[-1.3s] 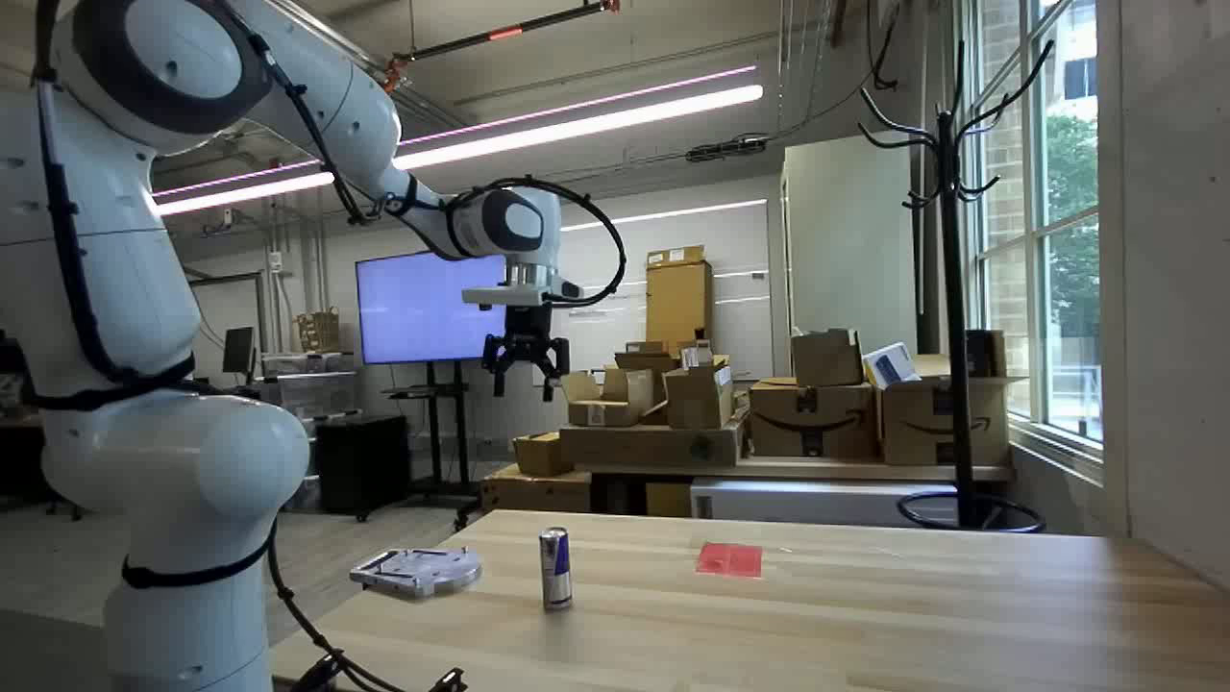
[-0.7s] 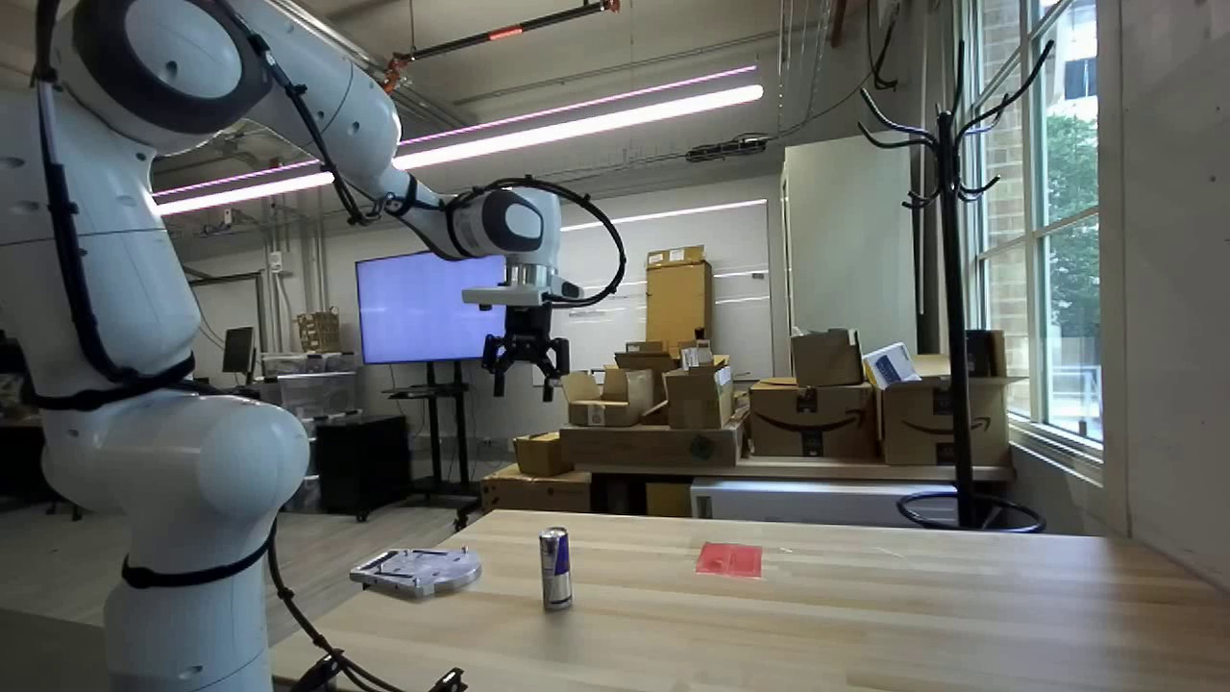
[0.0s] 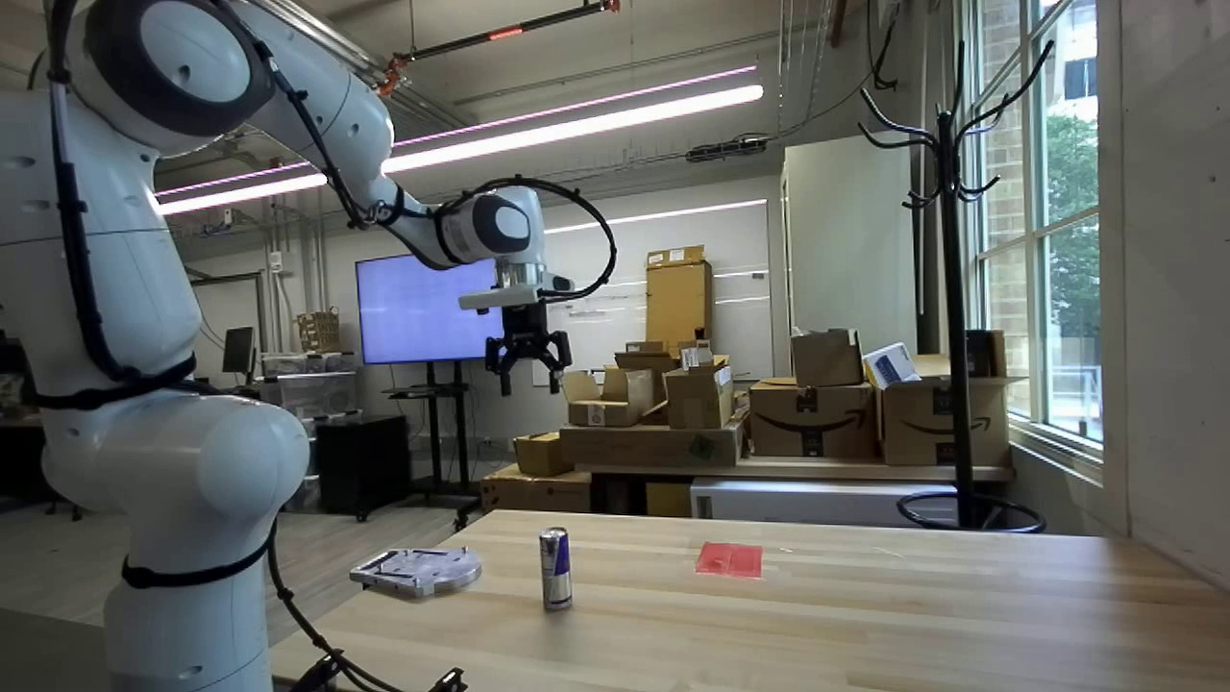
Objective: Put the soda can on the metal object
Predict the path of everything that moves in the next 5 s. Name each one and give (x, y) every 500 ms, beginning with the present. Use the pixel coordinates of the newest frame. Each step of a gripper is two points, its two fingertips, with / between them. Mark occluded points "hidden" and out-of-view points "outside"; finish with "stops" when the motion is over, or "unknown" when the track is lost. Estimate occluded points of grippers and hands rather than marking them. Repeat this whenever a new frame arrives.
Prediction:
gripper: (555, 394)/(509, 397) (573, 406)/(528, 415) (572, 469)/(528, 475) (575, 503)/(531, 505) (580, 521)/(536, 522) (581, 531)/(537, 531) (584, 537)/(541, 537) (580, 541)/(537, 541) (581, 544)/(537, 544) (572, 551)/(538, 551) (569, 548)/(541, 548)

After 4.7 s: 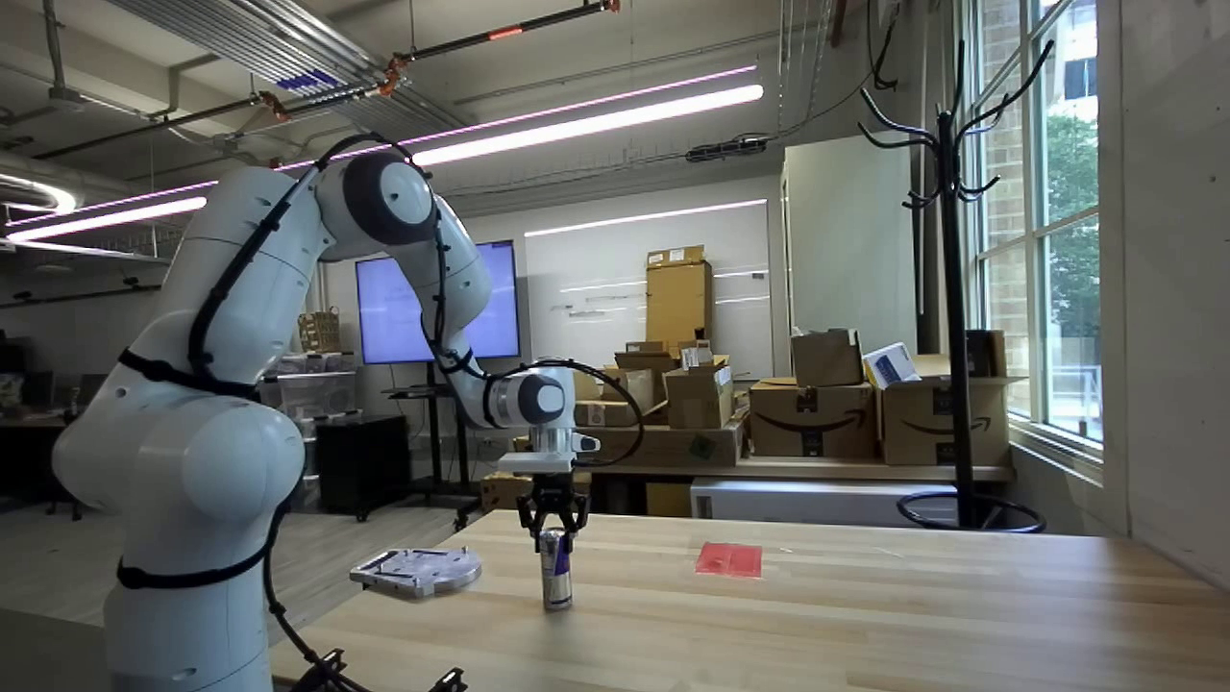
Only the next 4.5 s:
blue and silver soda can: (555, 569) (554, 541) (511, 496) (448, 497) (431, 509) (425, 521) (427, 528) stops
gripper: (568, 553)/(541, 553) (570, 524)/(543, 525) (524, 480)/(497, 485) (461, 479)/(434, 486) (442, 490)/(416, 499) (436, 505)/(411, 513) (438, 509)/(412, 518) (437, 514)/(410, 523) (447, 501)/(406, 514) (480, 461)/(439, 472)

